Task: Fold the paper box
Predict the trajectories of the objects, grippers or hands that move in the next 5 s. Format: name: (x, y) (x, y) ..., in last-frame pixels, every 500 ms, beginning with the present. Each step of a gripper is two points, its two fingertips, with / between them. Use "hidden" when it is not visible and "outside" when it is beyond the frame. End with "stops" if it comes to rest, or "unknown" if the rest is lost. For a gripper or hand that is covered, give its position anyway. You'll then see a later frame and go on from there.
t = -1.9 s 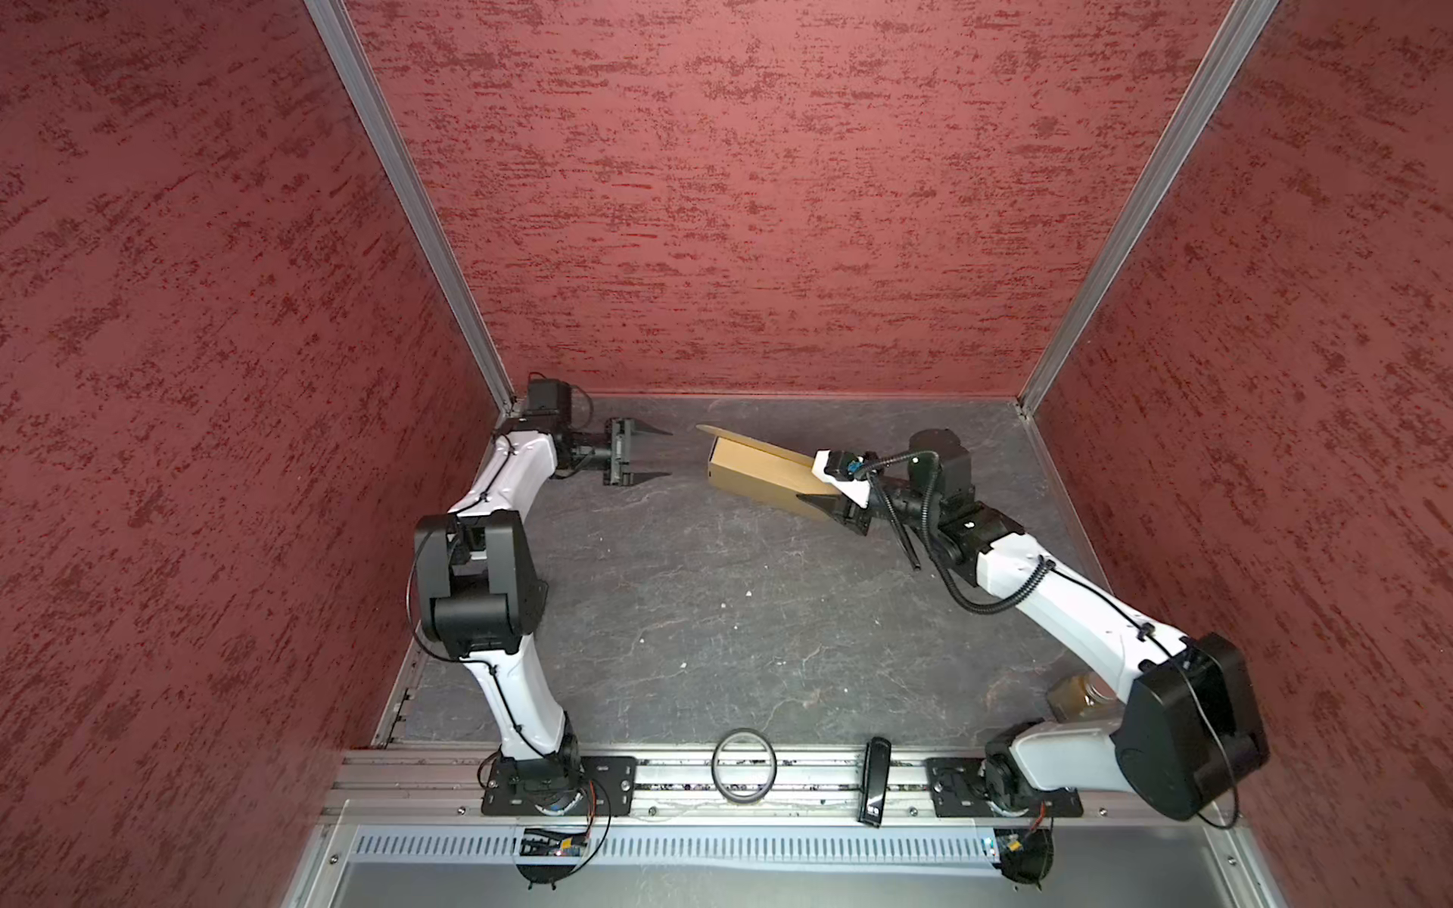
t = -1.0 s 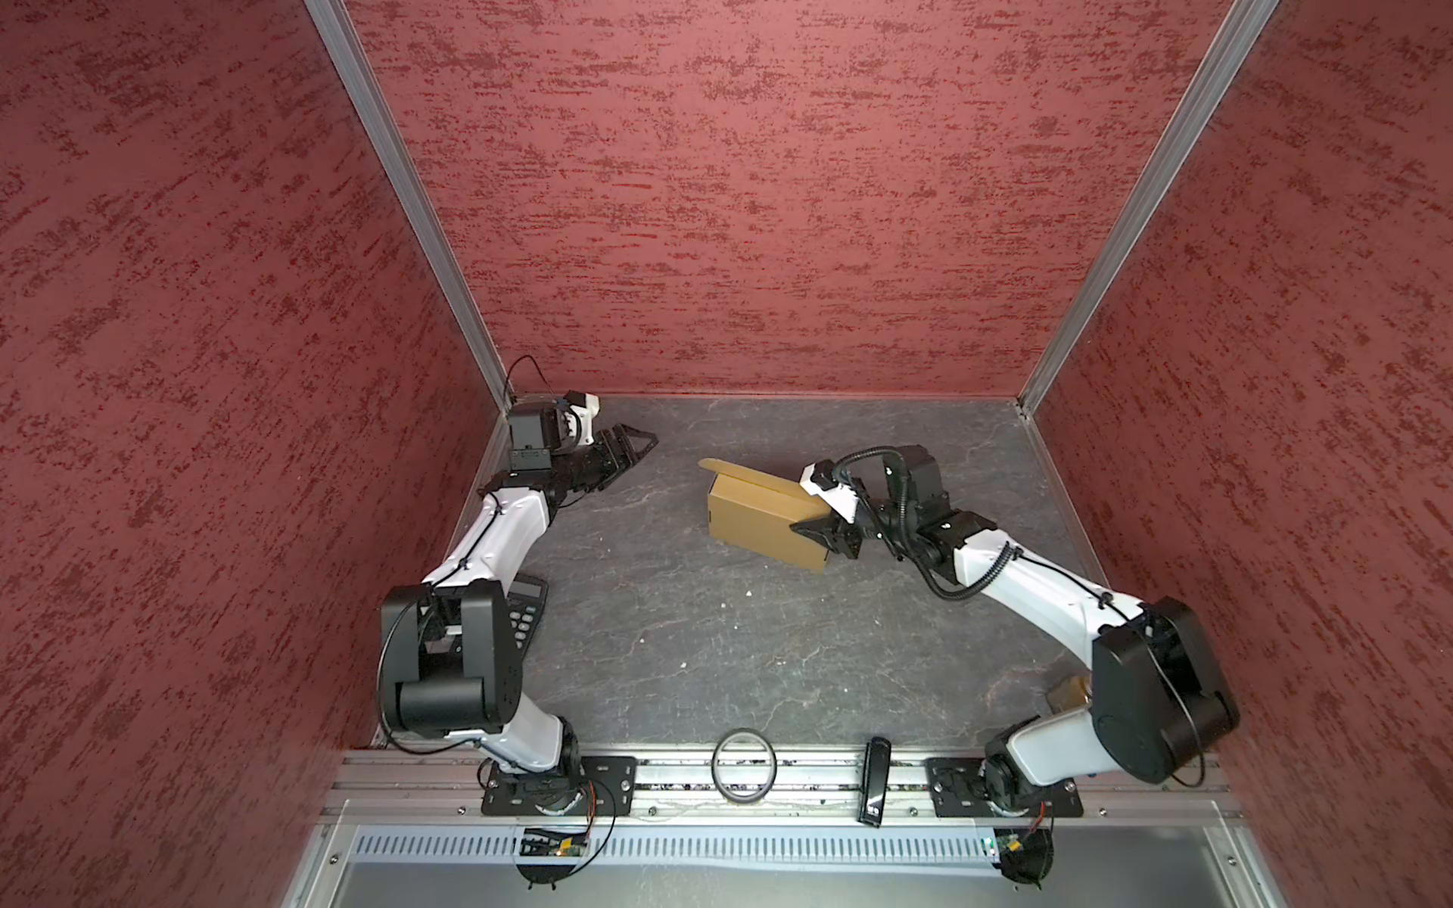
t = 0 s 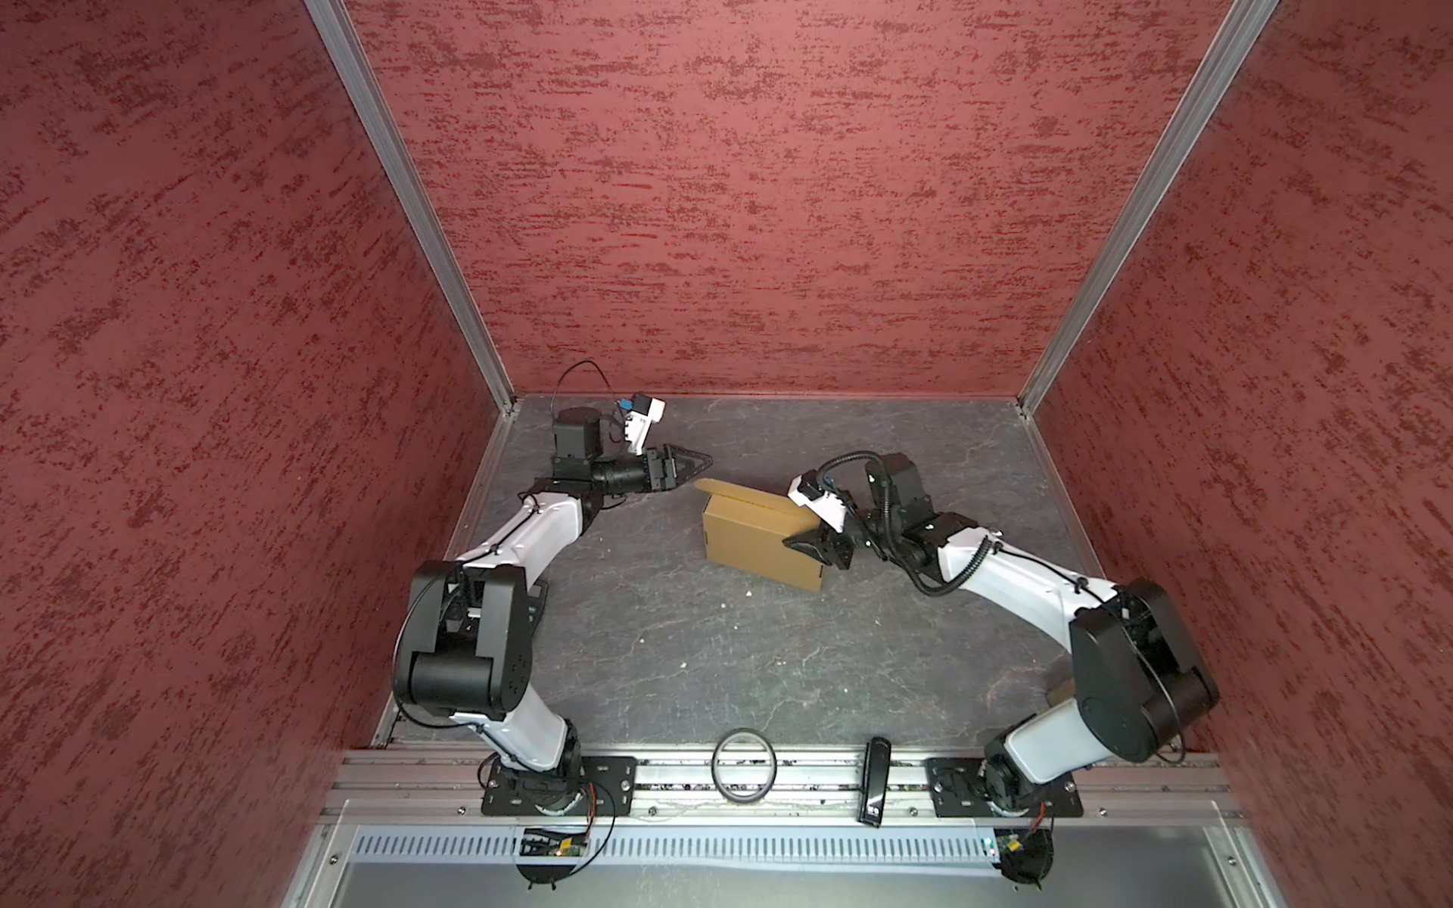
robot's left gripper: (694, 463)/(710, 461) (699, 480)/(717, 477) (709, 489)/(725, 488) (710, 496)/(725, 494) (710, 504)/(721, 502) (708, 504)/(719, 503) (705, 502)/(713, 501) stops

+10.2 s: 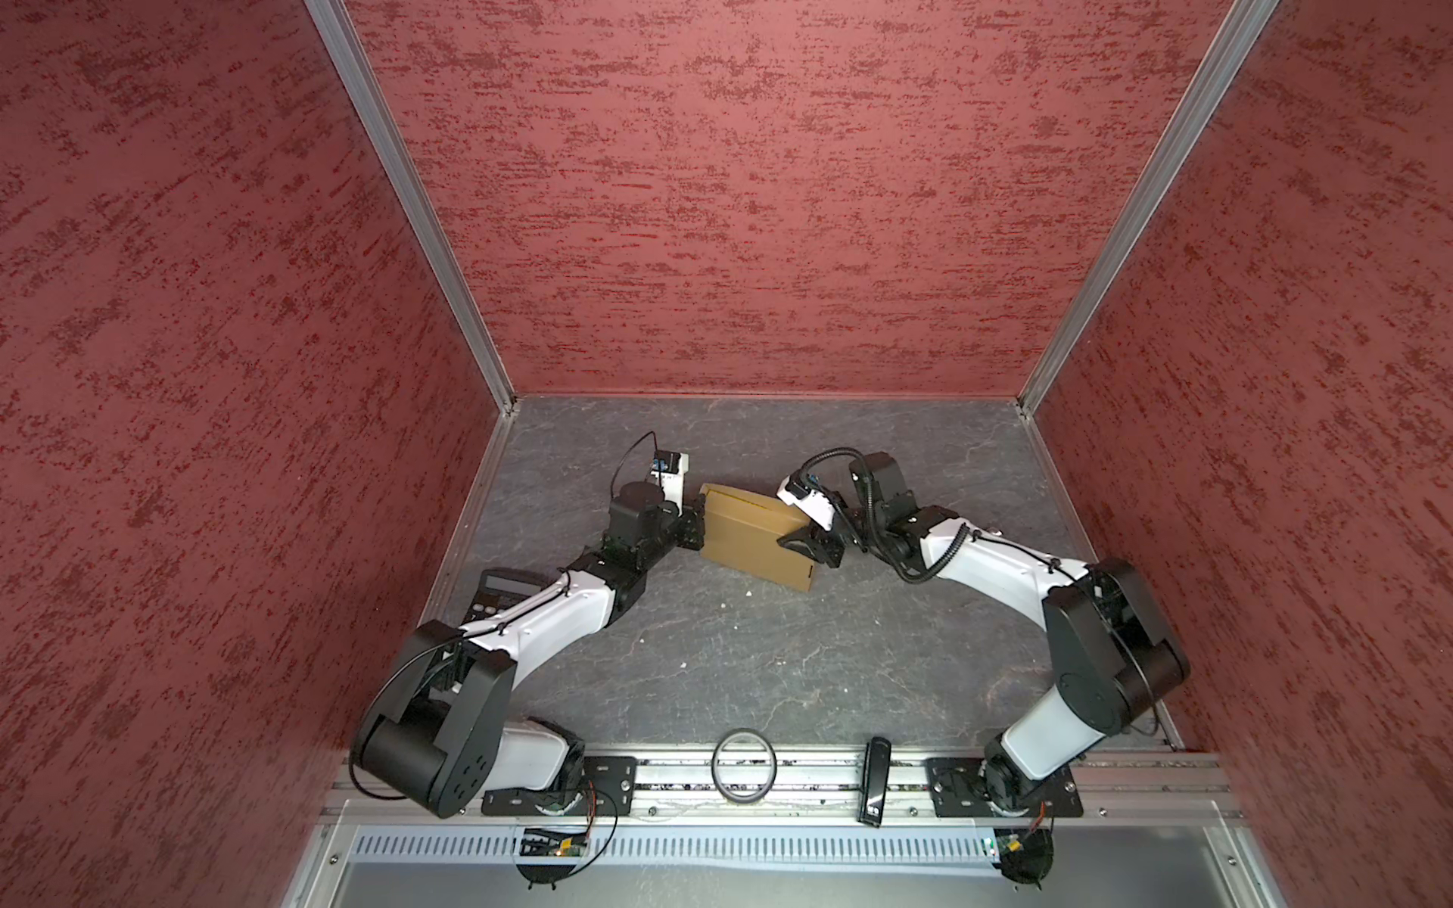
robot's right gripper: (779, 542)/(786, 525) (782, 542)/(793, 519) (783, 542)/(796, 516) (787, 541)/(800, 513) (795, 513)/(811, 484) (814, 489)/(825, 481) (829, 505)/(834, 504) (826, 511)/(830, 510) (818, 523)/(821, 523) (818, 524)/(819, 524) (818, 529)/(832, 529)

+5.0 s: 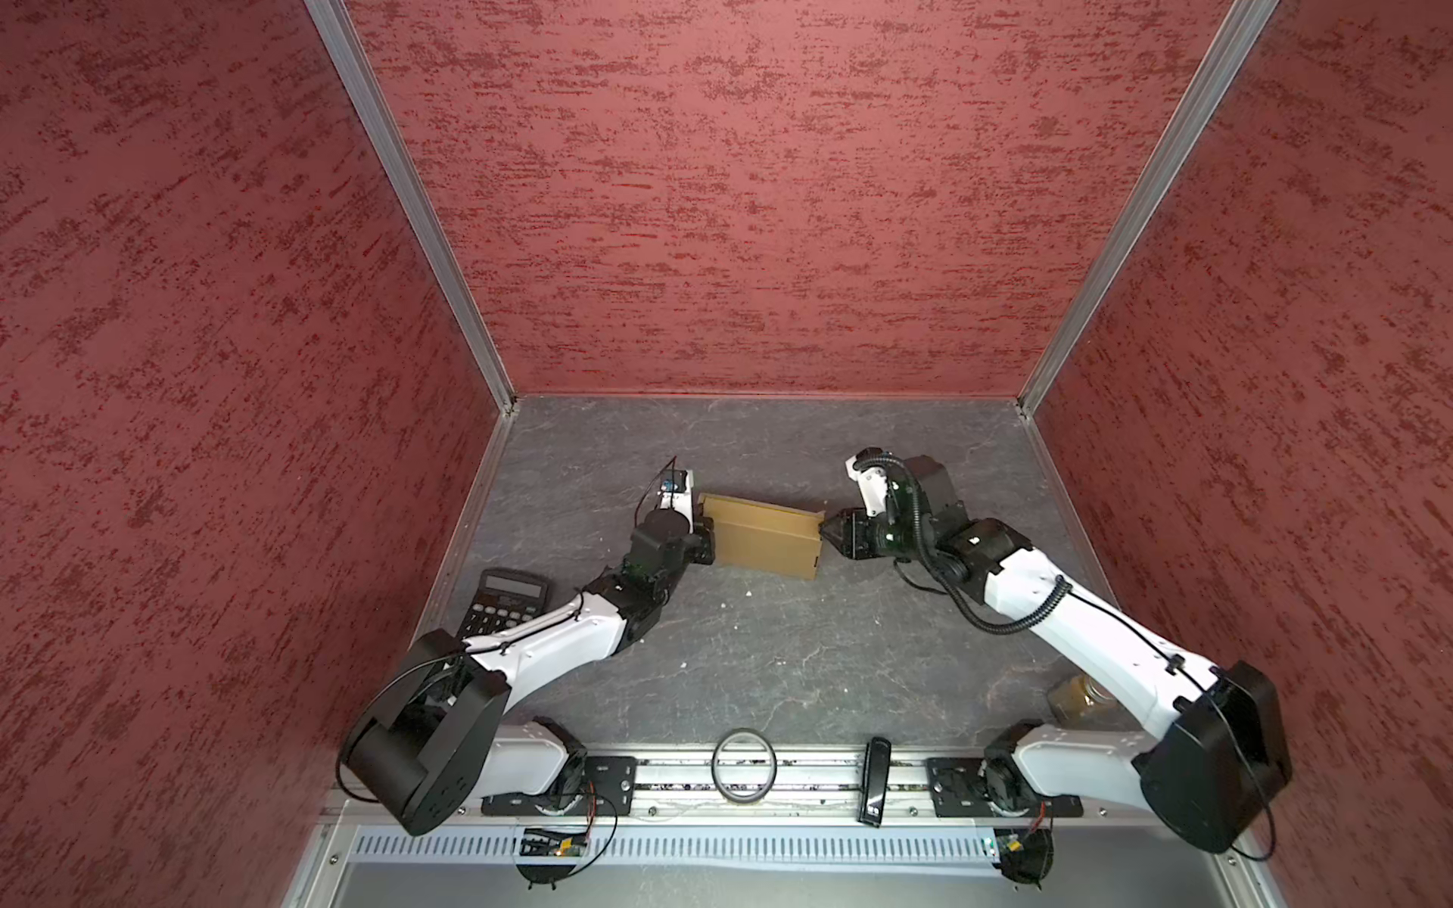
robot's right gripper: (818, 529)/(832, 529) (836, 493)/(858, 509) (819, 497)/(842, 516) (803, 501)/(841, 480) (771, 555)/(789, 519) (769, 540)/(779, 516) (771, 538)/(778, 522) (770, 529)/(773, 524) (768, 533)/(772, 524) (802, 487)/(812, 481) (823, 502)/(833, 500)

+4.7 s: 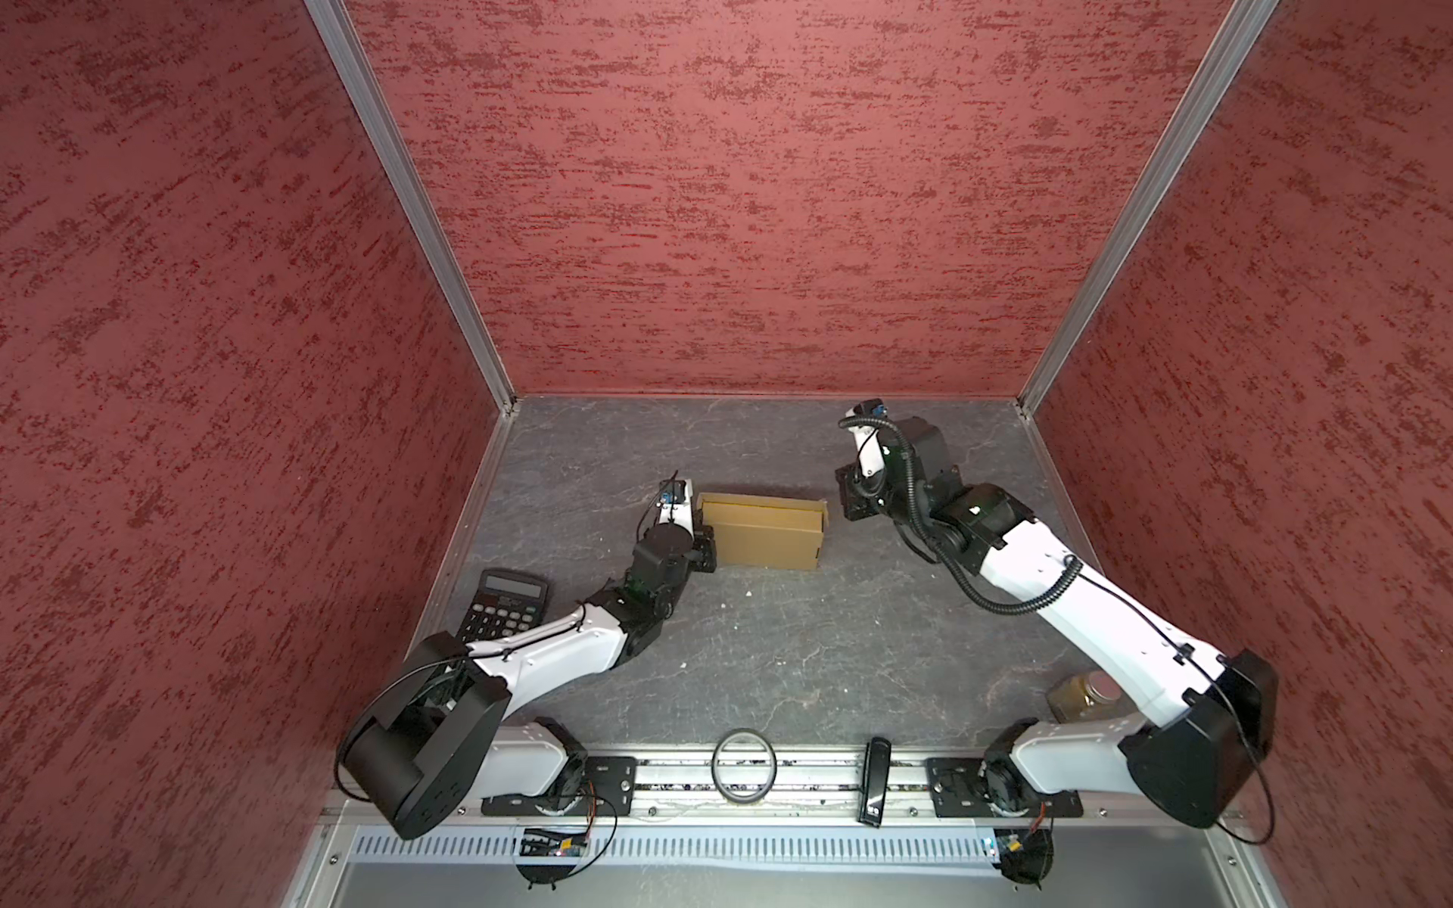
robot's right gripper: (835, 476)/(844, 474) (812, 513)/(823, 513) (811, 513)/(824, 513) (818, 513)/(836, 513) (810, 517)/(826, 516) (810, 521)/(827, 520) (812, 527)/(827, 526) (816, 532)/(847, 512) (798, 559)/(821, 504) (789, 540)/(806, 484) (787, 542)/(800, 498)

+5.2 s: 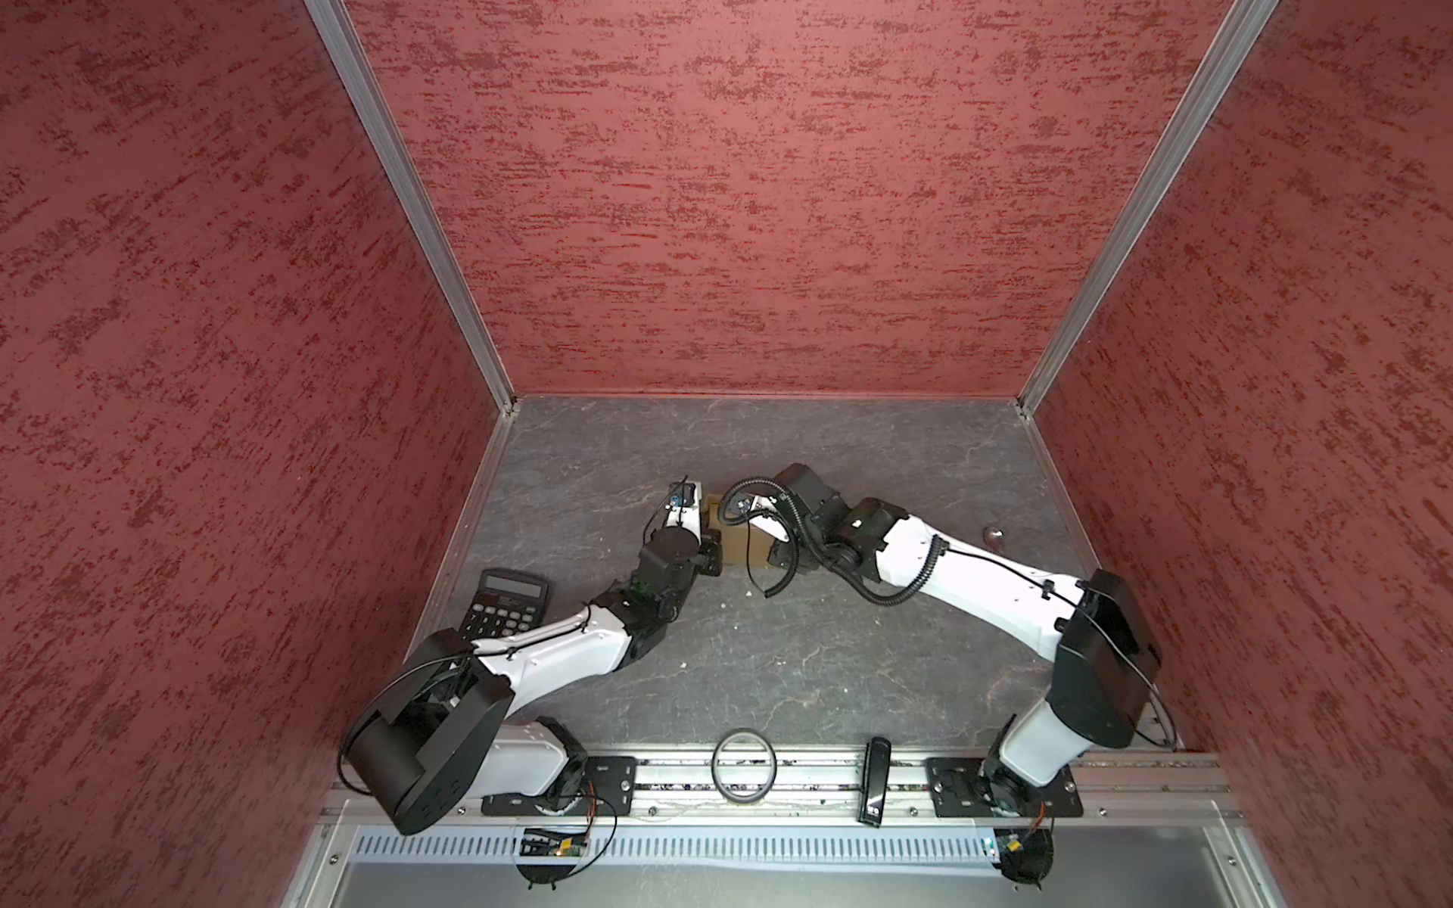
robot's right gripper: (781, 545)/(799, 496) (833, 493)/(860, 478) (827, 516)/(852, 510) (820, 520)/(843, 516) (814, 521)/(835, 517) stops

